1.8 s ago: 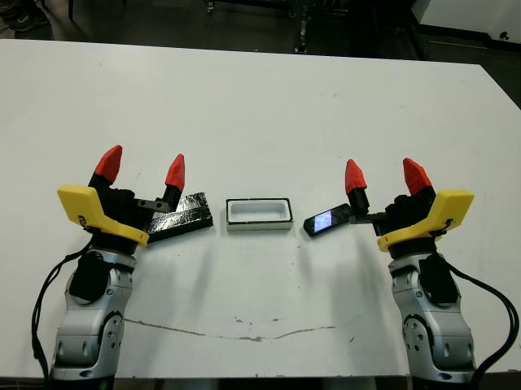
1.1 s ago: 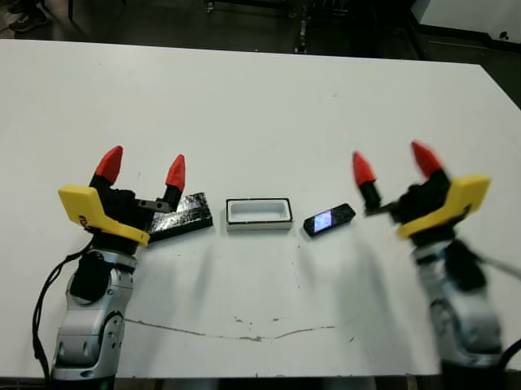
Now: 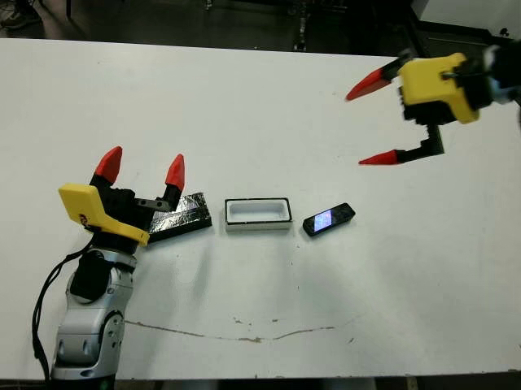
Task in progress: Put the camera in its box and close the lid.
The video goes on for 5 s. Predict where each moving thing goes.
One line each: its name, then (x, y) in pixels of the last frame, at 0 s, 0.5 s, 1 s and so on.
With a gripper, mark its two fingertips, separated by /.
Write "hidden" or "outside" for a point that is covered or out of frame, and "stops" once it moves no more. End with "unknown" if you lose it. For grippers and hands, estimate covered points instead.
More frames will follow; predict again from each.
small black camera: (330, 220) (330, 220) (330, 220) (330, 220) (330, 220) (330, 220) (330, 220) (328, 220) (325, 205) (325, 159) (299, 146)
right gripper: (359, 163)/(346, 99) (353, 185)/(325, 135) (349, 207)/(312, 165) (348, 222)/(313, 181) (346, 230)/(315, 190) (344, 235)/(313, 194) (337, 234)/(316, 206) (331, 233)/(318, 214) (325, 215)/(316, 199) (320, 168)/(320, 149) (293, 155)/(294, 135)

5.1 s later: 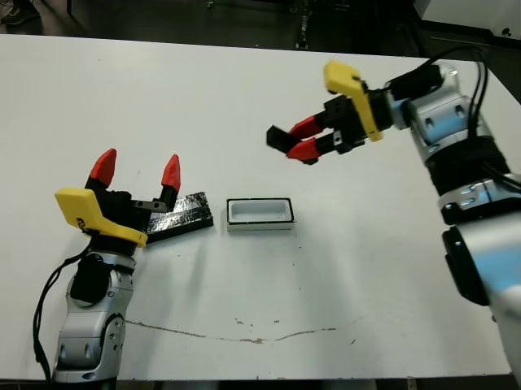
small black camera: (292, 145) (271, 170) (265, 180) (260, 191) (259, 197) (261, 200) (262, 201) (263, 201) (263, 204) (261, 208) (261, 208)
right gripper: (287, 155)/(287, 135) (265, 179)/(267, 158) (260, 189)/(261, 169) (254, 201)/(255, 181) (253, 206)/(255, 187) (255, 209)/(256, 189) (257, 210)/(257, 190) (258, 211)/(258, 191) (258, 214)/(258, 195) (258, 219)/(256, 199) (258, 219)/(256, 198)

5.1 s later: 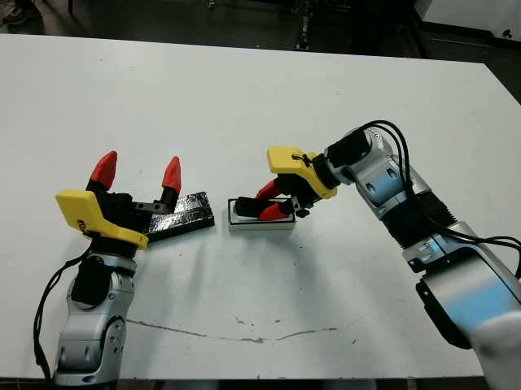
left gripper: (115, 152)/(177, 157) (115, 152)/(177, 157) (116, 154)/(177, 158) (112, 152)/(174, 158) (87, 115)/(156, 138) (123, 107)/(173, 152) (164, 127)/(190, 173) (186, 158)/(204, 202) (189, 172)/(201, 219) (187, 179)/(191, 228) (183, 185)/(184, 231)
right gripper: (258, 219)/(256, 198) (269, 217)/(265, 189) (272, 223)/(266, 180) (274, 184)/(272, 136) (329, 133)/(350, 114) (384, 165)/(390, 163) (388, 177)/(392, 175) (387, 180)/(392, 177) (385, 182)/(390, 180) stops

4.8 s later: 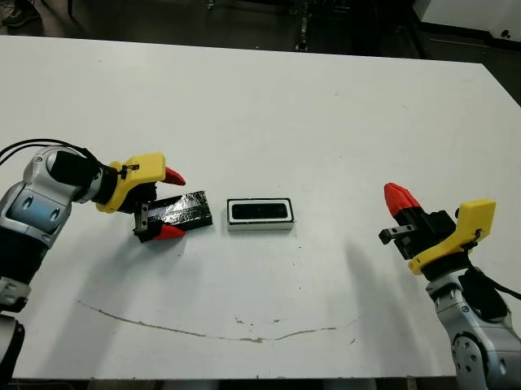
shiny black box lid: (173, 217) (173, 212) (173, 210) (173, 202) (180, 168) (202, 174) (220, 195) (224, 204) (230, 206) (235, 208) (241, 209)
left gripper: (186, 184)/(185, 233) (180, 187)/(184, 227) (177, 190)/(183, 224) (176, 184)/(183, 215) (179, 151)/(192, 180) (199, 156)/(213, 185) (219, 178)/(231, 206) (224, 187)/(236, 216) (231, 189)/(241, 217) (237, 191)/(246, 219) (243, 191)/(252, 220)
right gripper: (385, 185)/(389, 183) (385, 187)/(389, 184) (384, 188)/(389, 185) (383, 188)/(388, 185) (383, 188)/(387, 186) (380, 190)/(384, 187) stops

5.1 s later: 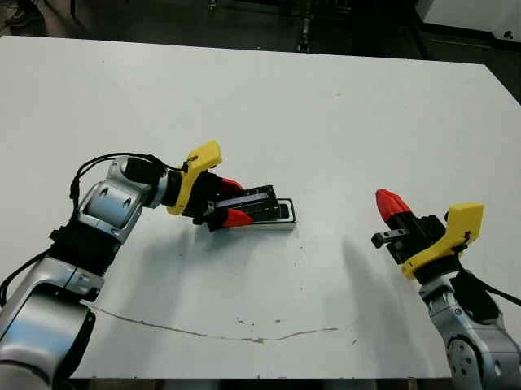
shiny black box lid: (242, 209) (246, 209) (252, 210) (258, 211) (261, 211) (265, 212) (267, 213) (267, 213) (266, 214) (261, 214) (261, 214)
left gripper: (244, 191)/(253, 220) (248, 191)/(257, 221) (255, 192)/(262, 224) (263, 193)/(267, 227) (266, 193)/(270, 228) (269, 195)/(275, 230) (271, 196)/(278, 231) (272, 192)/(279, 231) (272, 187)/(280, 231) (263, 192)/(274, 237) (207, 199)/(221, 245)

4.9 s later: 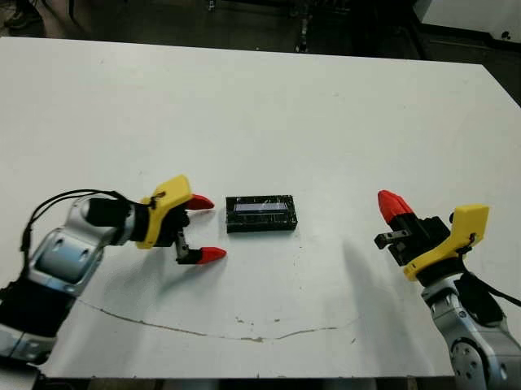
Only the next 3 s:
left gripper: (214, 206)/(226, 253) (177, 172)/(201, 214) (202, 128)/(239, 140) (258, 181)/(272, 188) (243, 166)/(253, 172) (228, 152)/(235, 155) (217, 140)/(220, 142)

